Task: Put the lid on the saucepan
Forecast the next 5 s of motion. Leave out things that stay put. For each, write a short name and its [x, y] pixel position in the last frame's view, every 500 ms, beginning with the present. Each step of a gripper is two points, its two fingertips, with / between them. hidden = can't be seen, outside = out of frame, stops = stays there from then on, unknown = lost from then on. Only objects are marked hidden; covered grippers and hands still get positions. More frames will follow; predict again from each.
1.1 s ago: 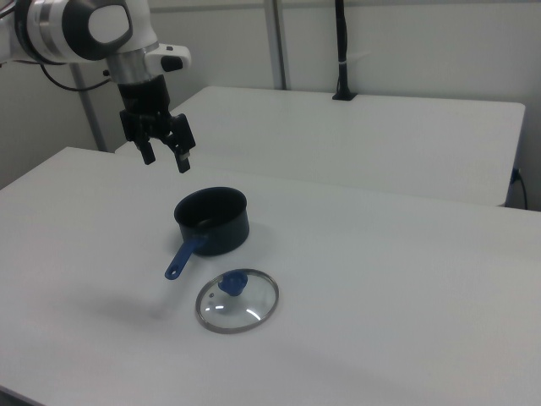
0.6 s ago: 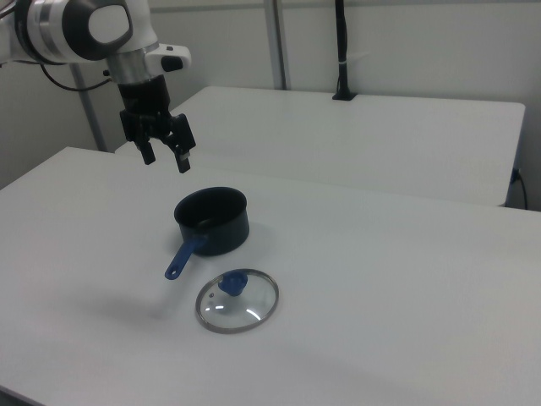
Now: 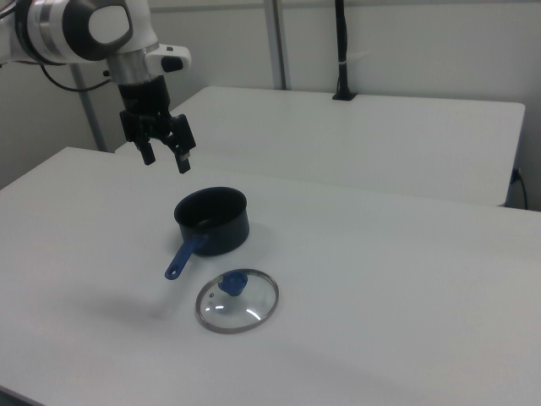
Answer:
gripper: [185, 171]/[153, 163] [185, 171]/[153, 164] [185, 171]/[153, 164] [191, 172]/[157, 166] [211, 197]/[172, 192] [241, 263]/[202, 256] [266, 287]/[226, 282] [263, 290]/[223, 285] [254, 283]/[213, 278] [248, 286]/[213, 282] [250, 288]/[218, 284]

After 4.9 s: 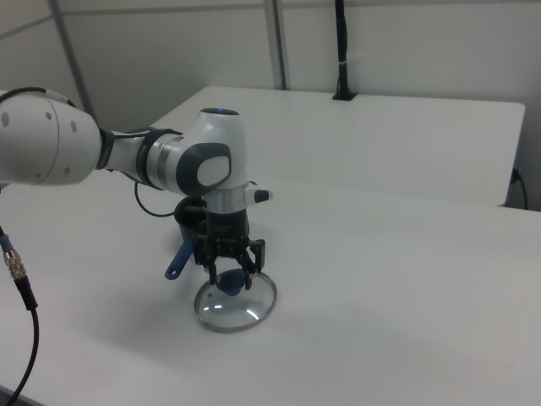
glass lid with blue knob: [235, 300] [241, 293] [241, 273] [230, 232] [218, 192] [213, 186] [209, 192] [207, 197] [206, 201] stops
gripper: [249, 288]/[216, 284] [248, 290]/[223, 286] [271, 251]/[245, 249] [271, 196]/[246, 196] [226, 169]/[204, 171] [219, 180]/[197, 180] [215, 184]/[193, 183] [210, 188]/[189, 187] [215, 192]/[187, 190] [220, 176]/[186, 173] [198, 170]/[162, 164]

